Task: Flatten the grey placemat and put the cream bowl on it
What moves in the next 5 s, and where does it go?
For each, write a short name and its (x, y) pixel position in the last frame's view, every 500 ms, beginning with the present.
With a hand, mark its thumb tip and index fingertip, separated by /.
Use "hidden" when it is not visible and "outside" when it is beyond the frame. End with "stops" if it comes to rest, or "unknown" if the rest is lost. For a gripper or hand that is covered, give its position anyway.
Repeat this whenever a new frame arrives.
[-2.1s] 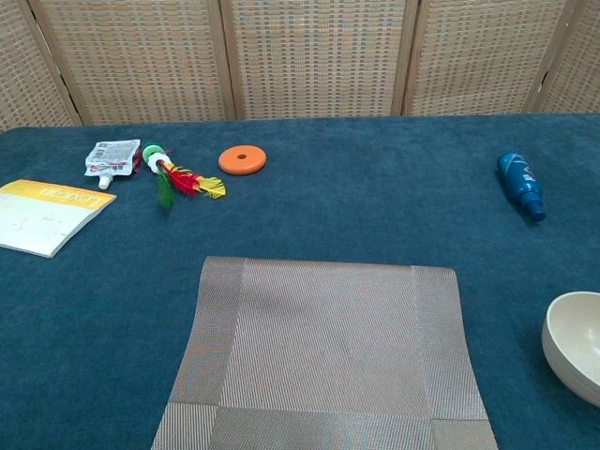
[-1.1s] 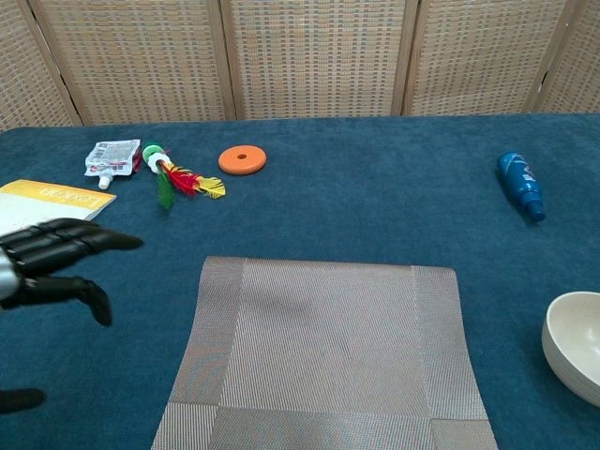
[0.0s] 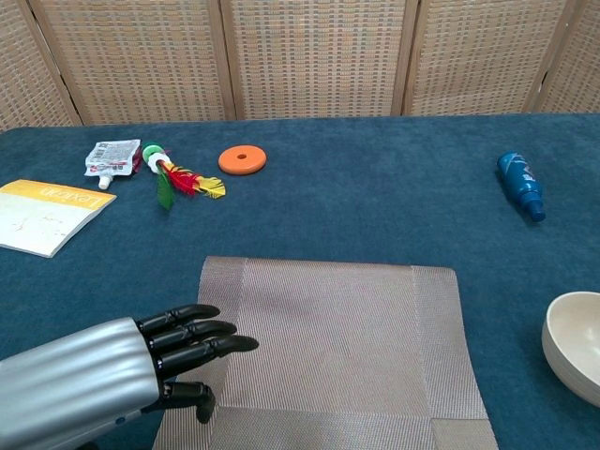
grey placemat: (325, 359) (331, 356) (333, 355) (332, 353) (328, 326) (316, 276) (276, 271) (272, 284) stops
left robot hand: (150, 448)/(203, 420) (168, 442)/(212, 416) (183, 420)/(211, 412) (205, 346)/(215, 347) (219, 217)/(227, 208) (194, 135)/(201, 120) (127, 134)/(136, 104) (66, 143)/(85, 46) outside outside outside
right robot hand: outside outside outside outside outside outside outside outside (572, 308)/(519, 230) (507, 359)/(415, 289) (469, 365)/(389, 309)

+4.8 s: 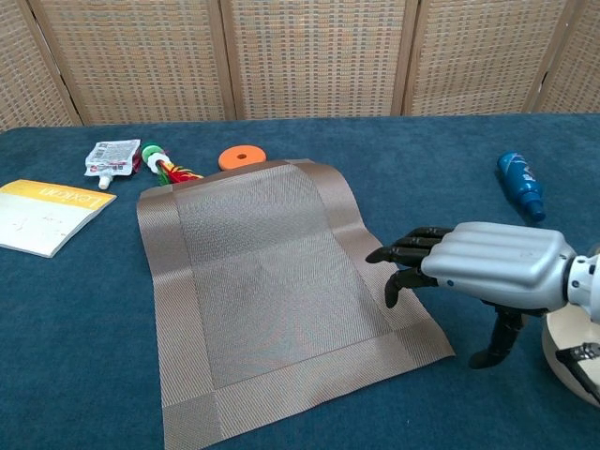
grey placemat: (272, 284) (272, 284) (271, 283) (276, 284) (327, 278) (366, 261) (408, 232) (442, 212) stops
left robot hand: outside outside outside outside outside outside outside outside outside (0, 173)/(17, 82) (109, 213)/(156, 134)
right robot hand: (472, 363)/(390, 305) (464, 368)/(386, 316) (435, 353)/(369, 301) (428, 307)/(404, 291) (469, 240)/(462, 241) (489, 172)/(483, 175) (510, 121)/(504, 127) (548, 106)/(504, 92) (564, 118)/(502, 59) (589, 139)/(564, 50) outside

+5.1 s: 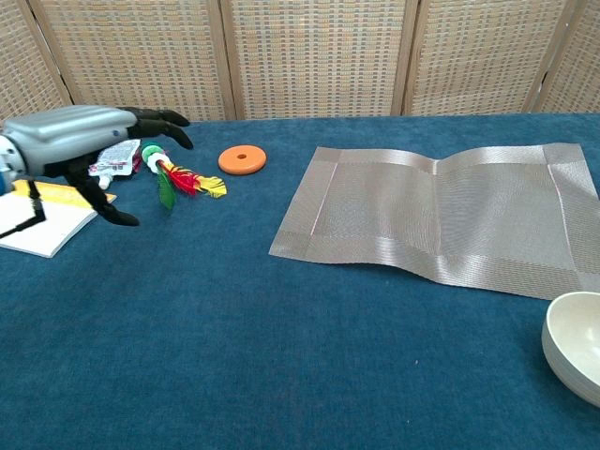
grey placemat: (445, 215) (445, 215) (446, 215) (446, 215) (446, 215) (443, 216) (403, 235) (345, 269) (307, 292) (278, 310) (259, 316)
orange disc: (242, 159) (242, 159) (242, 159) (242, 159) (242, 159) (242, 159) (239, 161) (226, 165) stops
colourful feather shuttlecock: (176, 175) (176, 175) (176, 175) (176, 175) (176, 175) (176, 175) (176, 175) (168, 177) (141, 182) stops
left robot hand: (136, 223)/(190, 147) (237, 237)/(277, 195) (265, 253)/(301, 218) (283, 253)/(313, 229) (293, 237)/(304, 237) (296, 226)/(306, 222) (245, 231)/(256, 230) (167, 271)/(176, 275) (117, 321)/(125, 328) (73, 357)/(81, 366) (21, 396)/(104, 345)

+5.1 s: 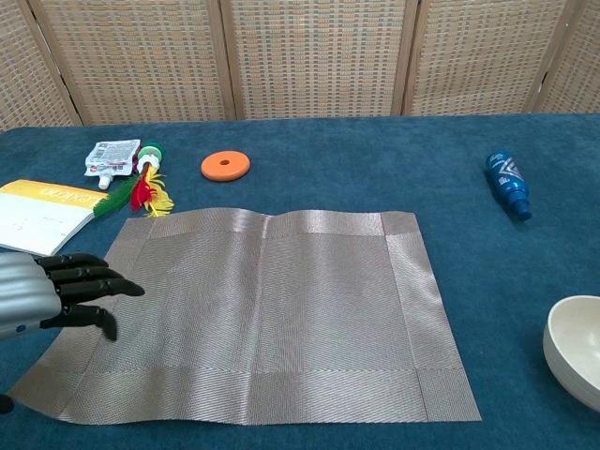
cream bowl: (598, 354) (598, 354) (598, 354) (598, 354) (590, 353) (538, 320) (456, 213) (308, 225) (278, 255) (292, 267) (294, 267)
left robot hand: (10, 404)/(112, 338) (0, 281)/(96, 186) outside outside outside outside outside outside outside outside outside
right robot hand: outside outside outside outside (598, 404)/(587, 357) (590, 342)/(588, 325) (513, 239)/(504, 226) (355, 241)/(344, 224) (341, 267)/(315, 237) (455, 260)/(360, 159) outside

